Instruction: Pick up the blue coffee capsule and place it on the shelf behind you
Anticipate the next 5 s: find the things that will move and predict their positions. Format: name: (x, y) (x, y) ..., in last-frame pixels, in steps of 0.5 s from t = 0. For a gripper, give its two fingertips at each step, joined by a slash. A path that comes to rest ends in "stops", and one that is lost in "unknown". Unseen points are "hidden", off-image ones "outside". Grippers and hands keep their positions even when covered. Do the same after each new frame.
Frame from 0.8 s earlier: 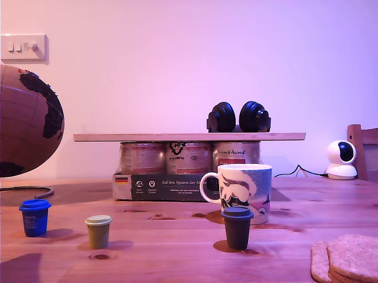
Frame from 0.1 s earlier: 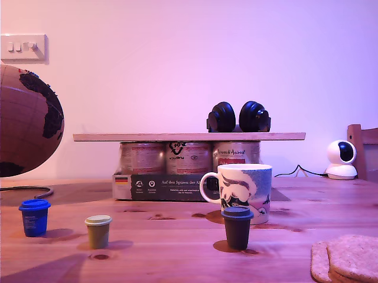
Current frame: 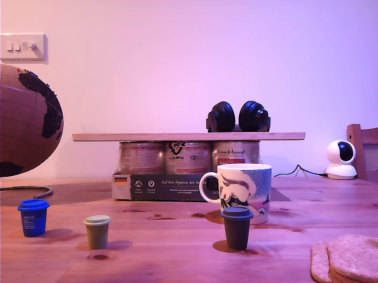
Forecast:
blue coffee capsule: (35, 218) (35, 218) (35, 218) (35, 218) (35, 218) (36, 217) (37, 216) (39, 216) (42, 208) (57, 188) (81, 147)
left gripper: outside outside outside outside (19, 181)/(18, 176) (34, 197)/(27, 191) (47, 212)/(35, 206) (51, 222)/(38, 214) (54, 212)/(42, 206) (67, 189)/(57, 185) (90, 147)/(80, 144)
right gripper: outside outside outside outside outside outside (376, 96)/(373, 90) (376, 96)/(373, 90) (376, 96)/(373, 90) (376, 96)/(373, 90) (372, 84)/(370, 77)

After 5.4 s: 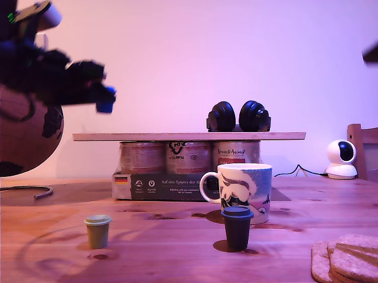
blue coffee capsule: (106, 100) (118, 100) (130, 100) (135, 111) (132, 123) stops
left gripper: (114, 98)/(105, 96) (126, 99)/(116, 97) (137, 100)/(128, 97) (141, 112)/(131, 110) (133, 128)/(133, 125) (122, 129)/(136, 127) (110, 122)/(124, 120) (99, 111)/(106, 108) (66, 87)/(70, 85) (18, 56)/(22, 52) outside
right gripper: (366, 62)/(363, 55) (364, 58)/(362, 51) (363, 55)/(361, 47) (362, 52)/(360, 45) (362, 52)/(360, 45) (362, 52)/(360, 45) (362, 53)/(360, 45) (363, 53)/(360, 45) outside outside outside

